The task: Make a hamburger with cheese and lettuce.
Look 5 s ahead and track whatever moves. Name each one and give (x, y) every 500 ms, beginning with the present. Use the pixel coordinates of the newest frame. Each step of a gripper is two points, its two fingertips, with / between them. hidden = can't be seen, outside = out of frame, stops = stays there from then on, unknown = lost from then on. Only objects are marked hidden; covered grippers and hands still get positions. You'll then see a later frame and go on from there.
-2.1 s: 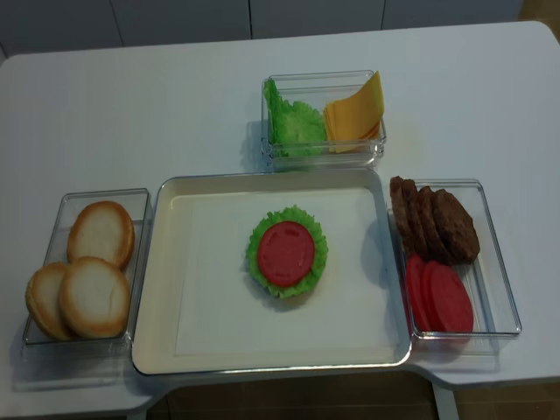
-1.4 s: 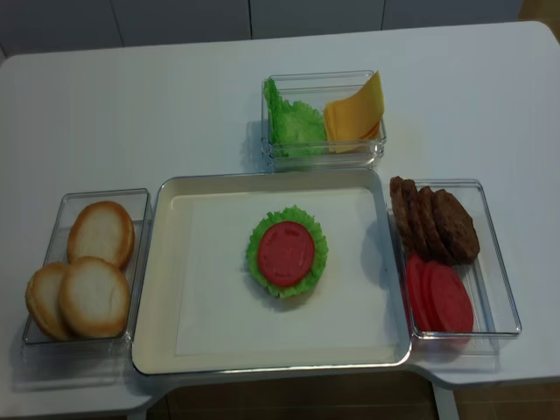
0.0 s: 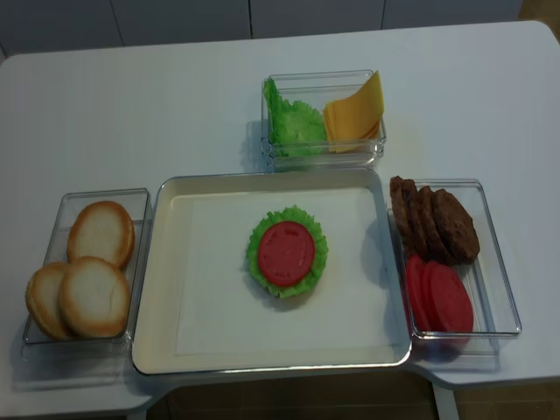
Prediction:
brown meat patty: (403, 213) (403, 213) (403, 213) (403, 213) (403, 213) (403, 214) (404, 214) (400, 202) (394, 183) (379, 161) (342, 174)
black robot gripper: outside outside (468, 135)/(506, 131) (412, 174)/(450, 167) (370, 207)/(408, 197) (383, 207)/(403, 201) (391, 204)/(401, 201) (390, 186)/(401, 183) (389, 161)/(401, 157) (377, 136)/(390, 133) (337, 152)/(350, 148)

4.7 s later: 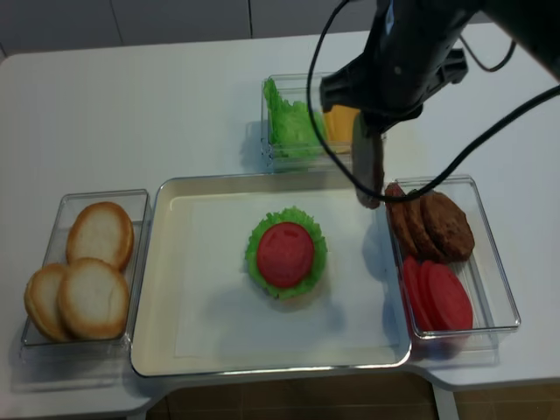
brown meat patty: (367, 161) (329, 182) (318, 194) (309, 205) (307, 212) (305, 214) (302, 218) (299, 222) (299, 218) (301, 213) hidden
lettuce and tomato burger stack: (287, 253) (287, 253) (287, 253) (287, 253) (287, 253) (286, 254) (282, 258) (278, 260) stops
black robot gripper: (367, 136)/(380, 133) (321, 161)/(335, 156) (308, 181)/(320, 175) (298, 197)/(308, 190) (296, 204)/(306, 197) (294, 206)/(305, 199) (291, 210)/(301, 203) (287, 212)/(298, 205) (287, 207)/(298, 201) (278, 201)/(288, 194) (261, 203)/(270, 195)

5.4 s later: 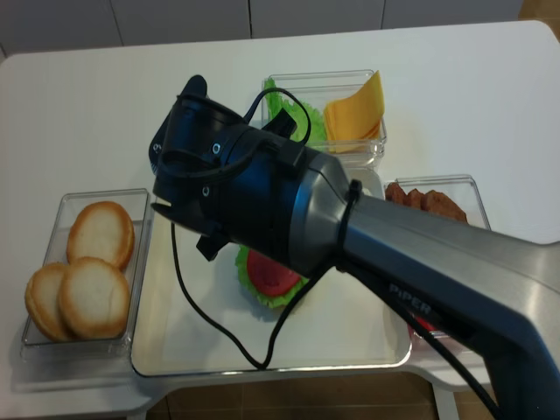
black robot gripper: (257, 219)/(267, 211) (260, 223)/(270, 215) (265, 224)/(275, 216) (267, 225)/(276, 217) (268, 227)/(277, 219) (268, 229)/(278, 220) (256, 247)/(284, 218) (247, 267)/(286, 222) (239, 271)/(284, 219) (281, 213)/(324, 177) (389, 115)/(425, 111)

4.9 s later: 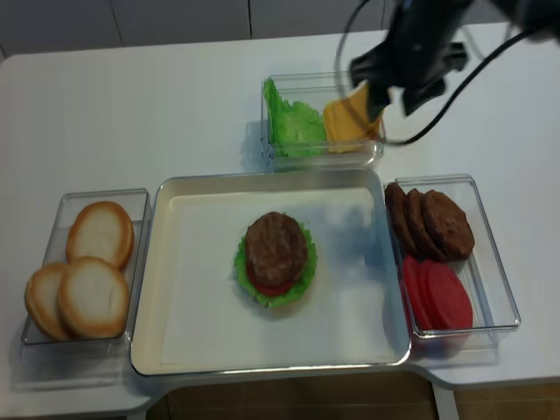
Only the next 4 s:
black robot gripper: (372, 122)/(408, 115) (461, 98)/(500, 100) (497, 110)/(543, 111) outside outside outside outside outside outside

